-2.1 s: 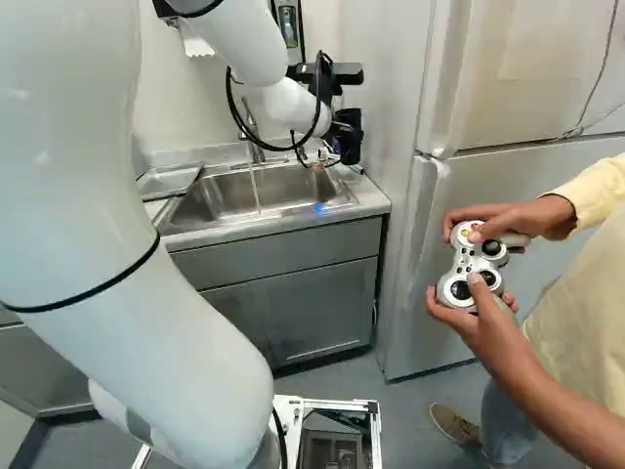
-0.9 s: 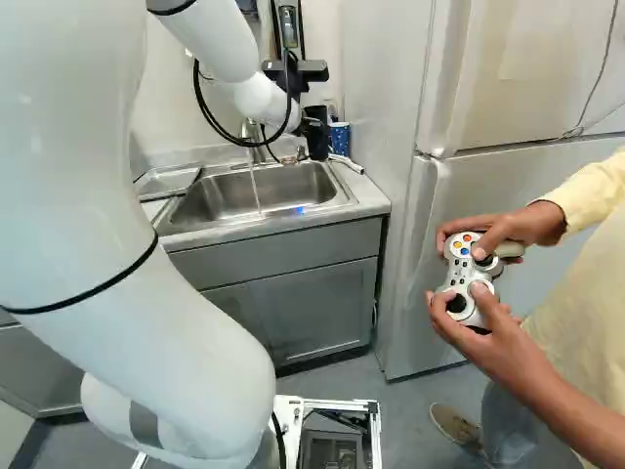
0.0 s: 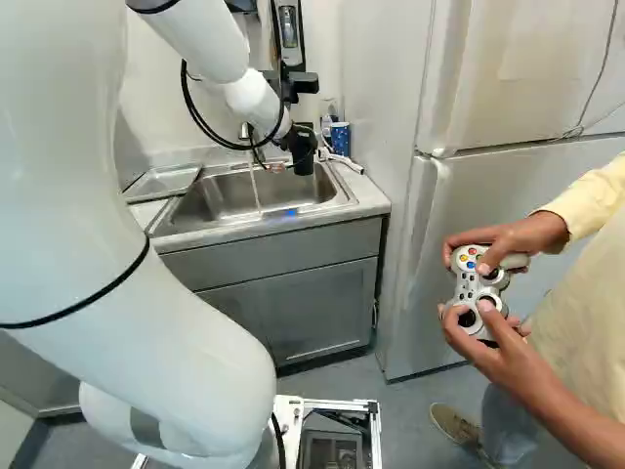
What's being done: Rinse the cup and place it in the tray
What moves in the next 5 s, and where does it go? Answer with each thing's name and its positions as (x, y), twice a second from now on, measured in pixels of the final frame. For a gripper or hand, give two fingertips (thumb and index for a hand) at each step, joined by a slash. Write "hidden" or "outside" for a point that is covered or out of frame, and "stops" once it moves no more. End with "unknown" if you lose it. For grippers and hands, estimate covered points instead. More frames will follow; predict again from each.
black cup: (302, 149) (288, 157) (275, 165) (264, 173) (262, 176) (260, 180) (258, 182) (254, 181) (251, 179) stops
black robot gripper: (315, 145)/(290, 141) (303, 152)/(275, 149) (289, 159)/(262, 158) (278, 166)/(251, 166) (276, 168)/(249, 170) (274, 171)/(247, 174) (272, 172)/(244, 178) (267, 170)/(239, 177) (265, 168)/(237, 176) (265, 167)/(236, 173) (265, 166)/(236, 170)

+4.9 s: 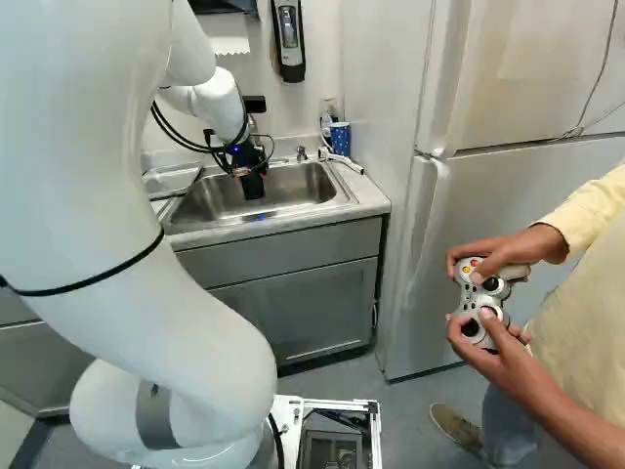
black cup: (251, 175) (251, 175) (251, 175) (251, 175) (251, 175) (251, 175) (251, 175) (251, 175) (244, 176) (233, 178) (224, 168)
black robot gripper: (265, 166)/(236, 170) (265, 166)/(236, 170) (265, 166)/(236, 170) (265, 166)/(236, 170) (265, 166)/(236, 170) (265, 166)/(236, 170) (265, 166)/(236, 170) (265, 166)/(236, 170) (258, 167)/(229, 171) (246, 168)/(218, 173) (238, 158)/(209, 163)
hand on the left: (482, 310)/(469, 318) (485, 312)/(443, 320) (487, 314)/(444, 322) (482, 318)/(448, 334) (483, 306)/(459, 325) (486, 297)/(466, 319) (490, 290)/(469, 315) (494, 283)/(472, 310) (495, 282)/(472, 309) (495, 285)/(469, 309) (491, 286)/(466, 308)
hand on the right: (475, 280)/(450, 277) (479, 283)/(451, 277) (478, 283)/(453, 280) (468, 286)/(454, 287) (471, 277)/(462, 286) (473, 272)/(467, 284) (474, 270)/(469, 281) (475, 268)/(471, 279) (476, 268)/(469, 277) (477, 269)/(466, 277) (474, 269)/(463, 275)

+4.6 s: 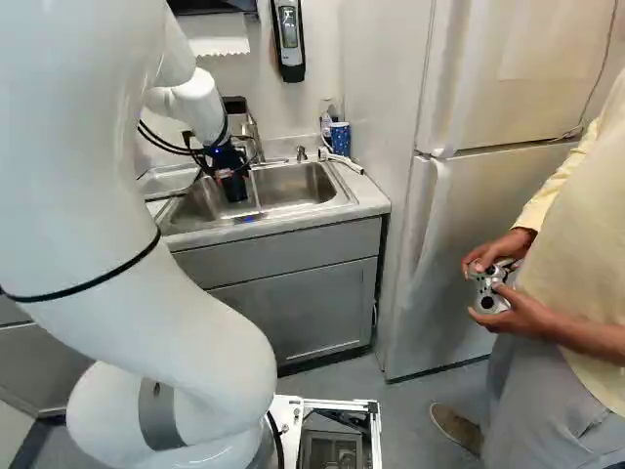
black cup: (230, 178) (222, 165) (214, 152) (207, 135) (201, 123) stops
black robot gripper: (244, 168)/(216, 173) (237, 155)/(207, 161) (229, 142)/(199, 148) (221, 125)/(191, 131) (216, 114)/(185, 120) (216, 116)/(185, 118) (216, 119)/(185, 115) (215, 124)/(187, 111) (213, 127)/(191, 108) (210, 131)/(196, 105) (206, 133)/(201, 104)
hand on the left: (495, 285)/(469, 309) (490, 287)/(466, 308) (484, 288)/(463, 308) (482, 287)/(468, 301) (480, 283)/(474, 295) (484, 282)/(477, 295) (488, 283)/(480, 294) stops

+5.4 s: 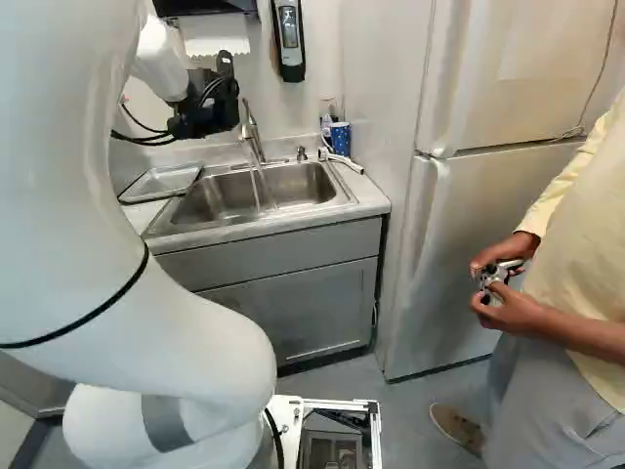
hand on the left: (491, 283)/(482, 293) (489, 283)/(481, 293) (486, 283)/(477, 294) (483, 282)/(474, 294) (479, 293)/(466, 305) (479, 300)/(466, 313) (481, 301)/(472, 316) (482, 302)/(474, 316) (484, 303)/(477, 318) (486, 307)/(480, 322) (488, 311)/(484, 326)

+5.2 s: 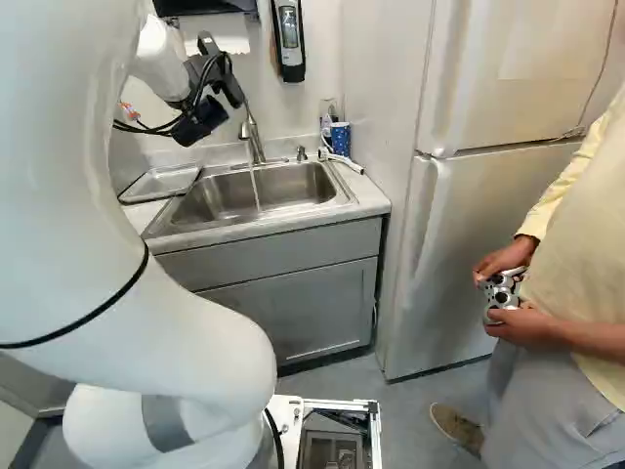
black cup: (200, 120) (199, 121) (199, 122) (199, 123) (200, 123) (200, 123) (192, 123) (180, 125) (169, 128) (163, 135) (164, 144)
black robot gripper: (208, 131)/(197, 105) (212, 127)/(192, 107) (215, 124)/(188, 110) (216, 120)/(185, 114) (216, 115)/(184, 117) (215, 114)/(184, 119) (207, 113)/(176, 119) (195, 115)/(163, 122) (185, 119)/(153, 126) (179, 126)/(148, 132) (179, 135)/(148, 141)
hand on the left: (489, 313)/(485, 327) (486, 311)/(483, 326) (485, 310)/(482, 325) (485, 311)/(482, 325) (485, 310)/(482, 325) (487, 291)/(479, 321) (490, 291)/(482, 323) stops

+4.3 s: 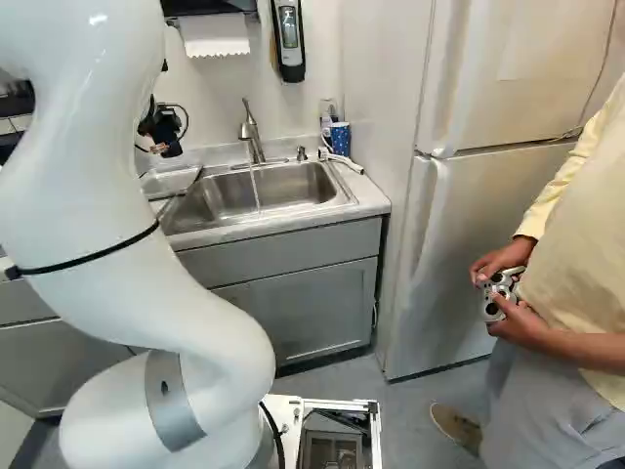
black cup: (163, 131) (163, 140) (164, 150) (165, 157) (167, 160) stops
black robot gripper: (179, 122)/(147, 128) (179, 131)/(148, 137) (179, 140)/(148, 147) (181, 147)/(149, 154) (186, 150)/(149, 157) (190, 153)/(149, 161) (190, 147)/(142, 155) (188, 137)/(138, 145) (192, 125)/(141, 133) (200, 114)/(149, 121) (214, 108)/(162, 114)
hand on the left: (493, 295)/(489, 328) (493, 295)/(490, 329) (493, 295)/(491, 329) (492, 293)/(488, 326) (490, 288)/(480, 318) (488, 283)/(472, 309) (487, 259)/(460, 283) (491, 235)/(454, 261) (491, 232)/(448, 260) (483, 230)/(435, 261) (470, 230)/(424, 259)
hand on the right: (481, 278)/(474, 283) (481, 272)/(474, 283) (482, 266)/(475, 283) (481, 264)/(475, 282) (477, 266)/(473, 279) (473, 268)/(471, 276) (471, 242)/(461, 252) (474, 222)/(457, 232) (472, 222)/(453, 231) (464, 219)/(446, 231) (460, 218)/(442, 232)

